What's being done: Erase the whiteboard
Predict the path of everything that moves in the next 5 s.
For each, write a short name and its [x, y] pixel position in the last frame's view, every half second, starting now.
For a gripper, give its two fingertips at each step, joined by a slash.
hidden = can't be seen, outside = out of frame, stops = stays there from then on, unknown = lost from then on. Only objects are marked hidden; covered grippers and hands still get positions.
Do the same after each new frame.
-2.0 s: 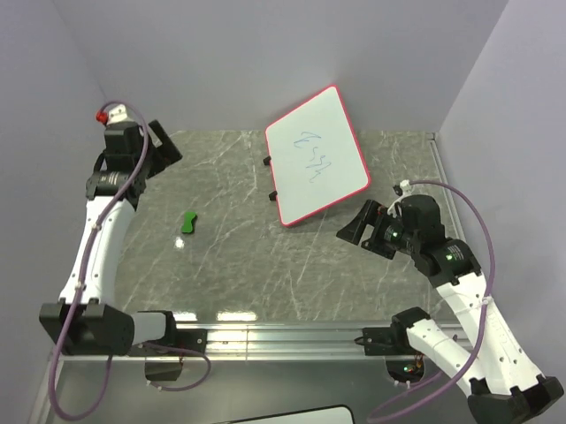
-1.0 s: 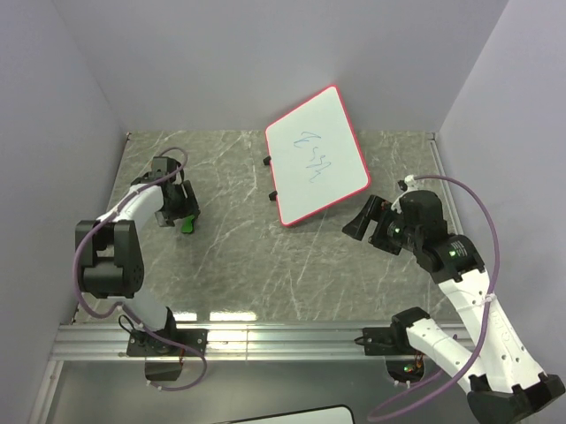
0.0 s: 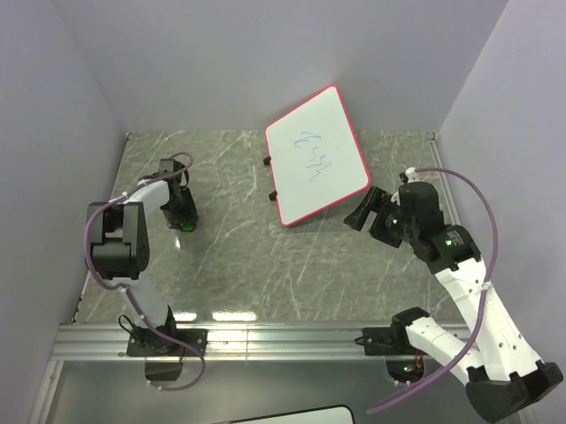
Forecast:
green eraser: [189, 221] [190, 220] [189, 220] [191, 219] [204, 213] [262, 197] [313, 180] [318, 174] [291, 185] [304, 177] [309, 172]
robot's left gripper: [182, 228]/[195, 223] [181, 216]/[197, 210] [183, 222]/[199, 216] [189, 220]/[195, 218] [202, 215]/[202, 215] [275, 184]/[275, 184] [314, 178]/[315, 178] [326, 170]/[326, 170] [296, 181]/[296, 181] [295, 180]/[295, 180] [322, 168]/[322, 168]
robot's right gripper: [347, 219]/[371, 230] [348, 206]/[373, 217] [349, 207]/[375, 217] [352, 211]/[378, 221] [379, 152]/[405, 166] [356, 141]/[375, 155] [350, 150]/[359, 157] [340, 163]/[340, 163] stops

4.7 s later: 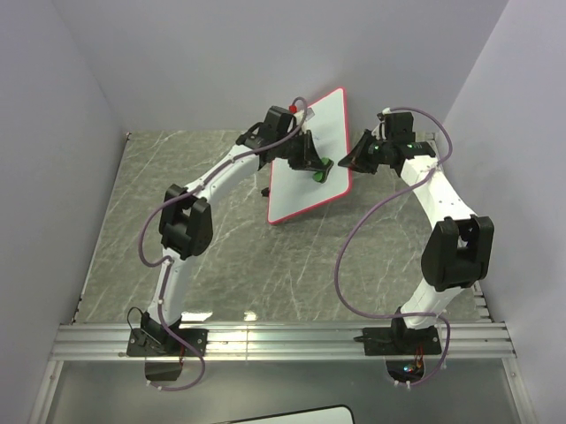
green eraser: [324, 170] [296, 173] [278, 174] [278, 171] [278, 169] [305, 172] [303, 165] [287, 156] [313, 155] [285, 152] [283, 151]
red-framed whiteboard: [309, 157] [309, 157] [309, 157] [309, 158] [309, 159] [305, 162] [301, 165] [299, 171] [295, 173] [289, 175] [287, 176]
robot's left gripper: [324, 170]/[324, 170] [294, 170]/[295, 170] [301, 168]/[301, 168] [329, 166]/[329, 166] [279, 169]/[279, 168] [317, 169]/[317, 169] [312, 164]/[312, 164] [280, 159]/[280, 159] [313, 154]/[313, 154] [294, 146]/[294, 146] [272, 150]/[273, 150]
robot's right gripper: [341, 165]/[341, 165] [340, 166]/[340, 166] [340, 166]/[340, 166] [340, 166]/[340, 166] [337, 169]/[337, 169] [333, 179]/[333, 179] [328, 179]/[328, 179] [325, 202]/[326, 202] [322, 200]/[322, 200] [316, 206]/[317, 206] [315, 205]/[316, 206]

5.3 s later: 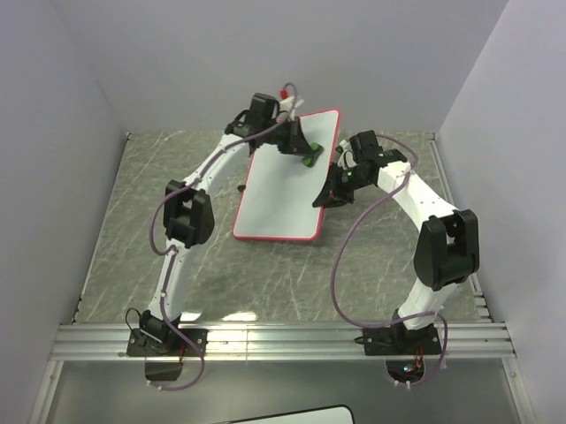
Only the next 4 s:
green eraser: [312, 155] [292, 146] [270, 154] [232, 139] [202, 177] [185, 210] [192, 225] stops
red-framed whiteboard: [287, 177] [289, 178] [287, 176] [282, 166] [284, 160] stops
robot's left gripper: [313, 155]/[314, 155] [292, 146]/[292, 146] [265, 150]/[265, 150] [232, 138]/[232, 138] [202, 177]/[203, 177] [183, 208]/[187, 206] [169, 229]/[194, 215] [162, 189]/[187, 171] [161, 158]/[186, 139]
robot's right gripper: [316, 207]/[317, 208] [317, 211]/[319, 212] [315, 209]/[317, 210] [312, 179]/[314, 180] [314, 163]/[315, 164] [316, 166]/[324, 169] [365, 161]/[385, 170] [372, 209]/[391, 218] [374, 250]/[392, 256]

